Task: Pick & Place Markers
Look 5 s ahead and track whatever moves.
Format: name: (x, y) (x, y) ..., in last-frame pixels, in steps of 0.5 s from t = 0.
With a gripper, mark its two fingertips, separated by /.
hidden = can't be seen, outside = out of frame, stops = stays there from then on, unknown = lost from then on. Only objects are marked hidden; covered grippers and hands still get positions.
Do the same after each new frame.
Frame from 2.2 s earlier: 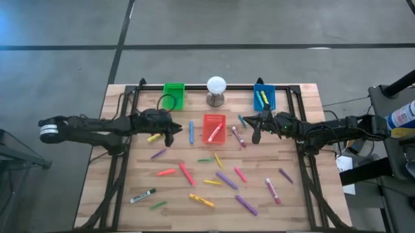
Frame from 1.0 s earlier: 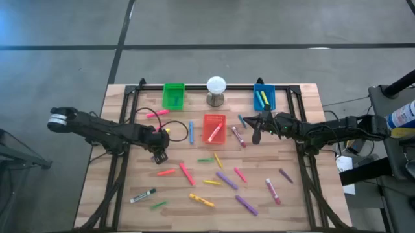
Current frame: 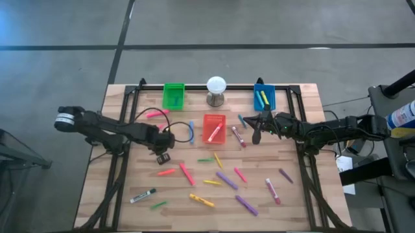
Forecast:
robot's left gripper: (164, 147)/(165, 149) (180, 111)/(181, 112) (177, 87)/(178, 88) (176, 93)/(178, 94) (176, 92)/(177, 94) (179, 118)/(179, 118) (177, 120)/(177, 120) stops
robot's right gripper: (243, 119)/(243, 119) (243, 119)/(243, 119) (243, 119)/(243, 119) (243, 119)/(243, 119) (243, 119)/(243, 119) (242, 119)/(242, 119) (247, 133)/(249, 130) (244, 162)/(247, 155) (241, 180)/(244, 173) (240, 178)/(243, 174) (242, 176)/(242, 175)

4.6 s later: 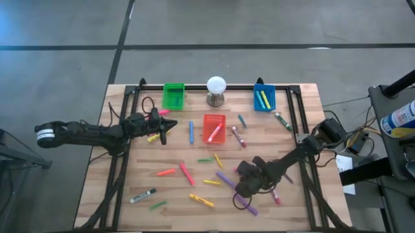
thin pink marker: (241, 175) (241, 175) (237, 169) (218, 157) (206, 147) (197, 145) (195, 143) (194, 142) (194, 140) (191, 133) (177, 106)
robot's left gripper: (177, 122)/(178, 123) (177, 122)/(178, 123) (177, 123)/(178, 124) (179, 125)/(180, 129) (179, 134)/(178, 139) (183, 140)/(182, 145) (187, 139)/(186, 143) (193, 139)/(192, 144) (193, 136)/(193, 138) (191, 128)/(192, 129) (182, 99)/(183, 100)
robot's right gripper: (241, 177)/(243, 174) (242, 176)/(242, 175) (239, 170)/(240, 169) (215, 159)/(215, 157) (201, 147)/(201, 145) (192, 145)/(192, 143) (192, 143)/(192, 142) (192, 142)/(192, 140) (192, 143)/(192, 141) (194, 146)/(194, 139) (196, 143)/(197, 138)

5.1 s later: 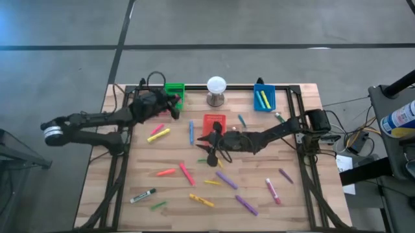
thick purple highlighter: (227, 181) (227, 181) (227, 181) (227, 181) (227, 181) (227, 181) (227, 181) (227, 180) (230, 174) (237, 155) (251, 126)
robot's left gripper: (178, 94)/(179, 95) (175, 92)/(176, 93) (174, 90)/(176, 92) (180, 103)/(180, 103) (179, 118)/(179, 118) stops
robot's right gripper: (196, 143)/(197, 139) (197, 142)/(197, 139) (197, 142)/(198, 139) (197, 148)/(197, 147) (212, 162)/(212, 162) (230, 177)/(231, 171) (228, 180)/(232, 173) (228, 181)/(231, 174) (232, 178)/(234, 174) (239, 162)/(240, 160) (260, 107)/(262, 106)

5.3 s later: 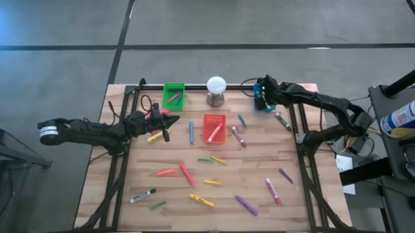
orange marker: (166, 172) (166, 172) (166, 172) (166, 172) (166, 172) (166, 172) (166, 173) (166, 162) (167, 148) (168, 124) (167, 106)
robot's left gripper: (180, 117)/(180, 117) (180, 117)/(180, 117) (180, 117)/(180, 117) (180, 119)/(180, 119) (178, 136)/(178, 137) (165, 162)/(166, 168) (162, 169)/(164, 175) (161, 173)/(162, 175) (162, 157)/(162, 158) (166, 119)/(167, 120) (164, 108)/(165, 108)
robot's right gripper: (268, 98)/(271, 98) (263, 101)/(265, 100) (260, 101)/(264, 99) (244, 115)/(244, 115) (241, 123)/(241, 123) (237, 123)/(237, 123) stops

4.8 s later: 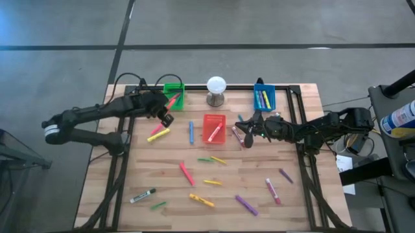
orange marker: (169, 106) (165, 106) (167, 102) (170, 99) (173, 97) (177, 97) (177, 98) (178, 99) stops
robot's left gripper: (166, 109)/(167, 109) (161, 110)/(162, 111) (163, 106)/(164, 106) (168, 102)/(168, 102) (172, 100)/(173, 101) (176, 100)/(177, 101) (176, 101)/(177, 101) (176, 100)/(178, 101) (180, 97)/(180, 97) (185, 108)/(185, 108) (187, 114)/(187, 114)

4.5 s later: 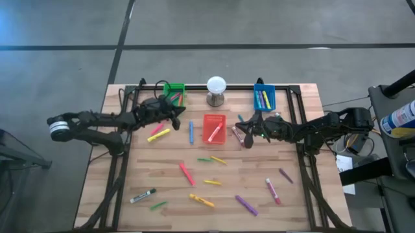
dark red and white marker: (239, 137) (239, 137) (239, 137) (239, 137) (239, 137) (238, 137) (236, 138) (228, 135) (219, 131) (210, 126) (209, 127)
robot's left gripper: (185, 108)/(185, 108) (187, 114)/(187, 114) (190, 124)/(190, 124) (185, 129)/(185, 129) stops
robot's right gripper: (235, 125)/(235, 124) (234, 124)/(235, 124) (233, 124)/(233, 123) (232, 140)/(232, 140) (236, 152)/(239, 148) (239, 146)/(243, 142) (240, 145)/(242, 144) (248, 143)/(249, 141) (225, 131)/(228, 130) (218, 133)/(221, 131) (216, 134)/(220, 130)

